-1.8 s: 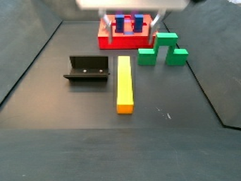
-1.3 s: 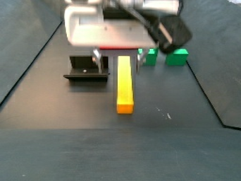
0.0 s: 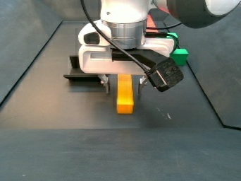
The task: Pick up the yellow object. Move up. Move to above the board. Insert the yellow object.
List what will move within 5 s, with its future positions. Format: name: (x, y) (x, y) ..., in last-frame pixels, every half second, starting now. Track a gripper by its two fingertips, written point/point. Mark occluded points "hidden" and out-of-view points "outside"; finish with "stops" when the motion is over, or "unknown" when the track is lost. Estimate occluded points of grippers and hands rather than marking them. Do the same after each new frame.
yellow bar: (125, 84) (125, 84) (125, 84) (125, 84) (131, 84) (131, 83) (130, 84) (129, 73) (131, 39) hidden hidden
gripper: (108, 90)/(137, 92) (113, 85)/(141, 86) (115, 84)/(143, 85) (116, 85)/(144, 86) (124, 85)/(136, 86) (123, 84)/(136, 84) (122, 85)/(134, 85) (119, 77)/(132, 78) (120, 42)/(137, 43) outside outside

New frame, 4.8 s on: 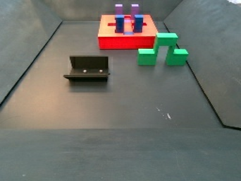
yellow bar: hidden hidden hidden hidden hidden hidden (129, 1) (129, 4) (129, 6) (130, 7) (128, 8)
gripper: outside outside outside outside outside outside (122, 1)/(132, 2) (123, 6)/(132, 7) (120, 9)/(130, 9) (123, 10)/(133, 10) (121, 11)/(130, 11)

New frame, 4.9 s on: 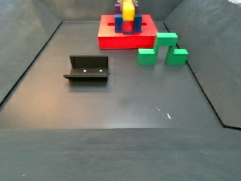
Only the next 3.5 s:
yellow bar: (128, 8) (128, 12) (129, 16) (129, 18) (128, 19) stops
gripper: (121, 10)/(131, 10) (122, 14)/(131, 14) (123, 18)/(132, 18) (123, 20)/(132, 20) (123, 22)/(131, 22) (122, 23)/(130, 23) (122, 24)/(131, 24) (122, 25)/(131, 24)

